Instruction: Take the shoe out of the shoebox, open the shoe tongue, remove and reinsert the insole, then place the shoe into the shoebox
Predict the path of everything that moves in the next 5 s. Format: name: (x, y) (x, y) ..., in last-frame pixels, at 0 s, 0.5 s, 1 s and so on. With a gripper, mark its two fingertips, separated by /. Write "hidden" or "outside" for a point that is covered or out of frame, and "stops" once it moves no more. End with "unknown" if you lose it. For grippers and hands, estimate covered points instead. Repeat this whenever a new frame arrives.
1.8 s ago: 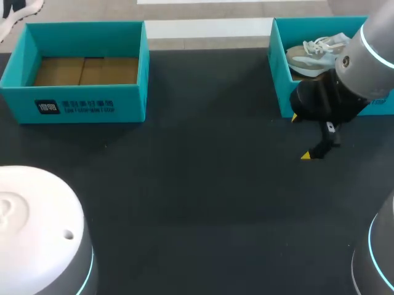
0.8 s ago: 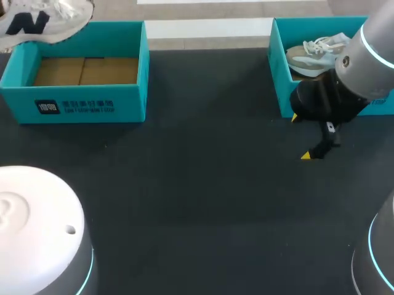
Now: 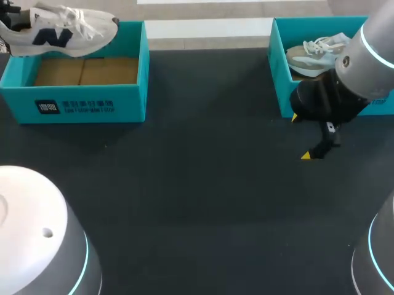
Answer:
white sneaker with navy N logo: (62, 33) (66, 50) (69, 65) (70, 71) (70, 77) (71, 82) stops
robot's left gripper: (6, 36)/outside (14, 52)/(7, 52) (20, 67)/(14, 67) (23, 81)/(17, 80) (28, 90)/(22, 89) (35, 91)/(22, 89) (37, 91)/(20, 88) (41, 90)/(13, 86) (26, 77)/outside (16, 66)/outside (17, 56)/outside

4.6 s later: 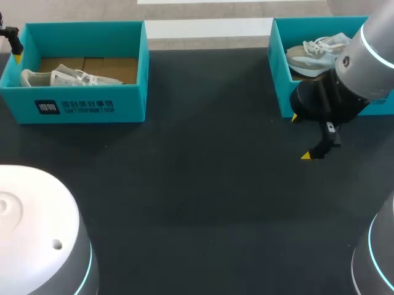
robot's left gripper: (17, 64)/outside (17, 56)/outside (21, 52)/outside (23, 52)/outside (20, 48)/outside (22, 47)/(13, 70) (17, 49)/(21, 70) (17, 49)/(21, 70) (13, 55)/(25, 70) outside/(17, 68) (0, 57)/(17, 68)
robot's right gripper: (305, 159)/(296, 126) (305, 159)/(296, 126) (305, 159)/(296, 126) (305, 159)/(296, 126) (305, 159)/(296, 126) (305, 159)/(296, 126) (305, 159)/(296, 126) (305, 159)/(296, 126) (303, 137)/(304, 105) (306, 89)/(322, 67) (307, 76)/(334, 60)

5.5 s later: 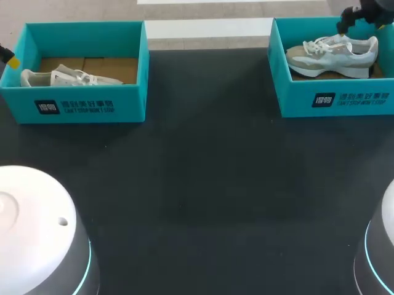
beige and white sneaker: (333, 57) (333, 57) (333, 57) (333, 57) (333, 57) (332, 57) (336, 44) (332, 29) (320, 32) (305, 43) (291, 53)
robot's right gripper: (341, 37)/(374, 29) (346, 29)/(379, 26) (358, 37)/(388, 36) (365, 42)/(386, 41) (365, 51)/(381, 50) (372, 52)/(375, 52) (380, 37)/(383, 37) (382, 13)/(386, 13) (374, 23)/(377, 23) (345, 46)/(348, 46) (346, 48)/(350, 49)

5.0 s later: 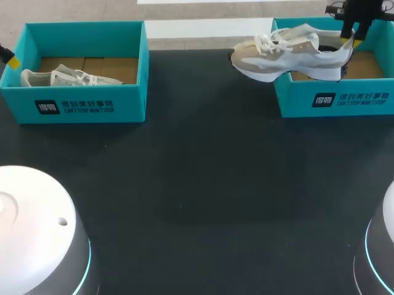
beige and white sneaker: (291, 53) (258, 80) (213, 129) (209, 153) (206, 176) stops
robot's right gripper: (346, 48)/(350, 49) (315, 75)/(318, 75) (274, 118)/(278, 119) (261, 146)/(264, 146) (258, 166)/(261, 166) (250, 168)/(261, 169) (233, 142)/(269, 142) (239, 142)/(272, 128) (243, 144)/(270, 125) (270, 147)/(282, 118) (276, 155)/(283, 121)

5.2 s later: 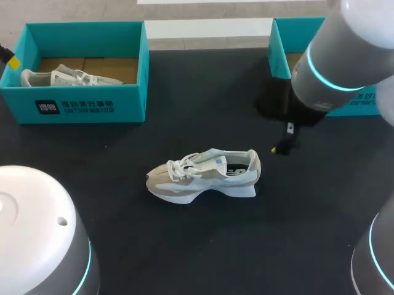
robot's right gripper: (277, 152)/(281, 118) (300, 150)/(298, 118) (310, 164)/(305, 134) (310, 165)/(305, 135) (305, 180)/(299, 150) (302, 182)/(296, 155) (302, 182)/(296, 155) (295, 183)/(292, 156) (268, 189)/(267, 162) (254, 188)/(253, 161) (244, 191)/(241, 165)

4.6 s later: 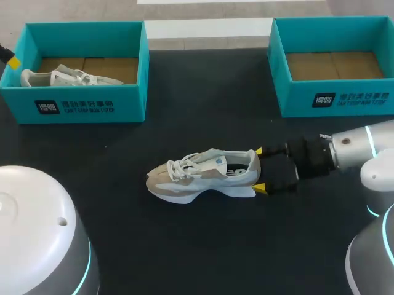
robot's left gripper: (0, 57)/(17, 68) (0, 57)/(17, 68) (0, 57)/(17, 68) (1, 57)/(19, 68) (34, 63)/(57, 71) (85, 76)/(115, 81) (108, 93)/(144, 91) (108, 94)/(146, 95) (125, 116)/(163, 116) (153, 127)/(189, 129) (176, 142)/(211, 145)
robot's right gripper: (252, 189)/(251, 162) (241, 193)/(239, 167) (237, 191)/(234, 168) stops

